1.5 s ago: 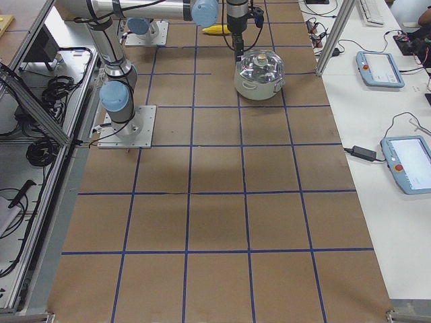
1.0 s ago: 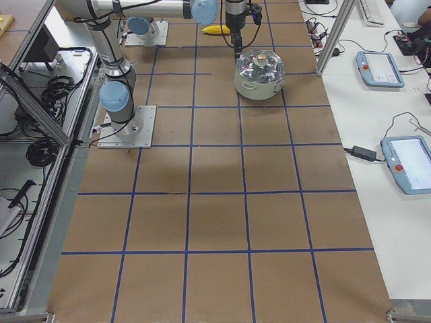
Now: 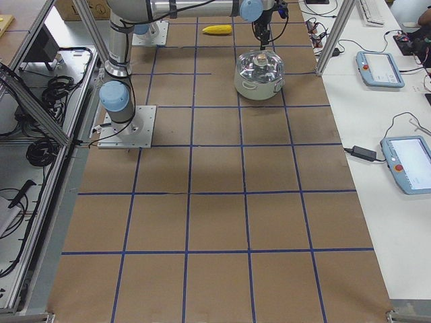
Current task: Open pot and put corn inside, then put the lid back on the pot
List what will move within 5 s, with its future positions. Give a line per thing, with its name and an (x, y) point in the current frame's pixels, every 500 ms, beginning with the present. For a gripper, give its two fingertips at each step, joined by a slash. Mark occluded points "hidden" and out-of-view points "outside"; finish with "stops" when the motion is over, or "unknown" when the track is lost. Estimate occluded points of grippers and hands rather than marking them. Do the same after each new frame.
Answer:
glass pot lid: (261, 65) (261, 65) (261, 65) (261, 65) (261, 62) (261, 59) (257, 58) (245, 62) (227, 67) (220, 71) (221, 74)
robot's left gripper: outside outside outside outside outside outside outside outside (224, 1)/(224, 8) (223, 16)/(223, 24) (222, 23)/(222, 30)
robot's right gripper: (257, 37)/(262, 49) (264, 47)/(269, 59) (264, 51)/(269, 63) (263, 55)/(266, 63) (262, 55)/(264, 62) (261, 49)/(263, 55) (259, 48)/(262, 54) (249, 53)/(252, 60) (230, 56)/(232, 63) (224, 61)/(227, 68) (225, 64)/(228, 71)

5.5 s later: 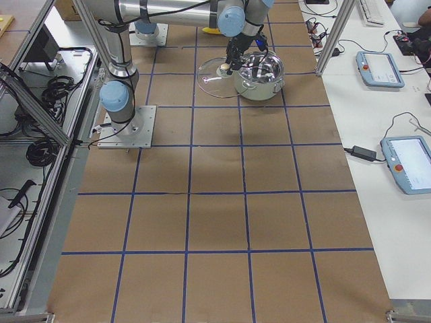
glass pot lid: (222, 77) (223, 77) (224, 78) (224, 79) (224, 81) (226, 80) (234, 77) (242, 74) (251, 70) (258, 65) (258, 65)
yellow corn cob: (217, 30) hidden hidden hidden hidden (260, 55) (260, 62) (259, 69) (259, 73) stops
robot's left gripper: (221, 26)/(221, 30) (225, 22)/(225, 24) (237, 16)/(237, 18) (250, 23)/(250, 25) (260, 40)/(261, 43) (263, 52)/(264, 57) (262, 47)/(264, 57) (264, 24)/(265, 34) outside/(250, 2) outside outside
robot's right gripper: (226, 67)/(229, 74) (227, 68)/(229, 75) (228, 68)/(231, 75) (228, 69)/(231, 76) (228, 69)/(231, 76) (228, 72)/(230, 80) (229, 72)/(231, 80) (240, 67)/(242, 74) (252, 59)/(256, 65) (259, 55)/(263, 60) (259, 54)/(263, 59)

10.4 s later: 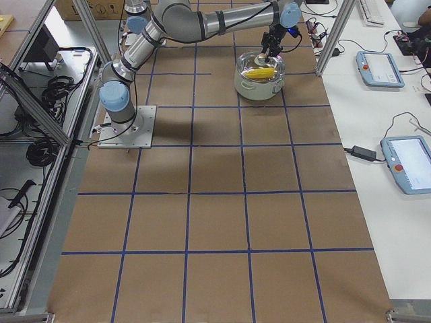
robot's right gripper: (262, 56)/(266, 61) (262, 57)/(266, 62) (262, 57)/(267, 62) (263, 56)/(268, 62) (263, 54)/(269, 62) (260, 53)/(265, 61) (258, 53)/(264, 61) (258, 52)/(263, 60) (259, 49)/(264, 57) (253, 33)/(257, 40) (255, 30)/(260, 37)

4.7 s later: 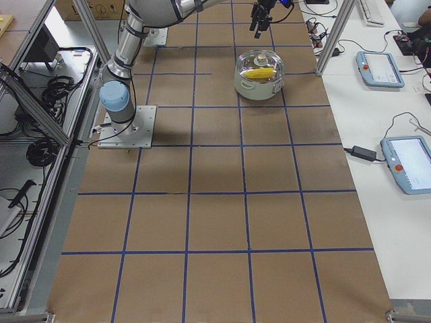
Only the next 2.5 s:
robot's right gripper: (252, 31)/(256, 38) (257, 29)/(261, 36) (251, 25)/(256, 33) (234, 38)/(238, 47) (228, 36)/(232, 47) (227, 37)/(231, 49)

